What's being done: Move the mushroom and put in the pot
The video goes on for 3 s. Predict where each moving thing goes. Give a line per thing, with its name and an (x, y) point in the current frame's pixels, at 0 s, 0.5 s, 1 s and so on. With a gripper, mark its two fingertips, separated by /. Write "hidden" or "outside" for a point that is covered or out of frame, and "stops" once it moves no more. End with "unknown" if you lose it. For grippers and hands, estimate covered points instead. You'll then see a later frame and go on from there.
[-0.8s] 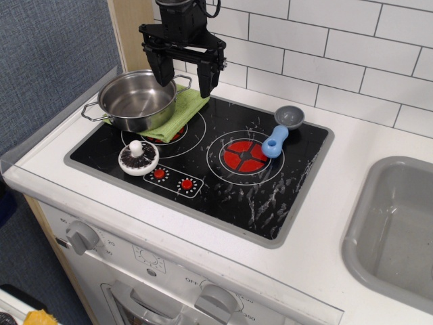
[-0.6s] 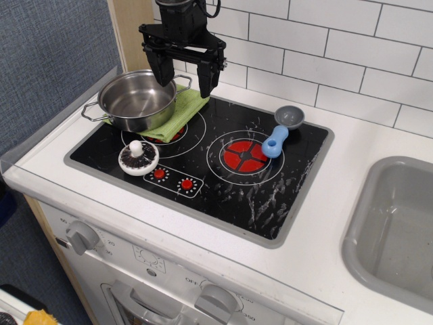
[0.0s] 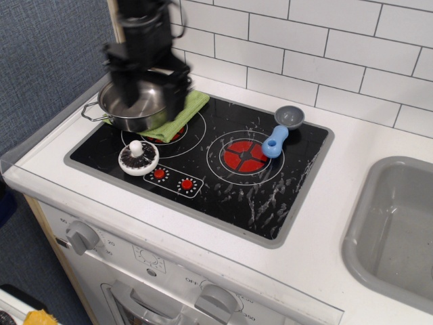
white and black toy mushroom: (139, 158) (139, 159) (141, 159) (138, 140) (131, 93) (134, 101) (135, 105)
black robot gripper: (130, 106)/(172, 120) (114, 147)/(151, 158) (129, 156)/(152, 161) (126, 137)/(144, 140) (121, 88)/(138, 91) (117, 88)/(148, 93) (114, 88)/(154, 94)

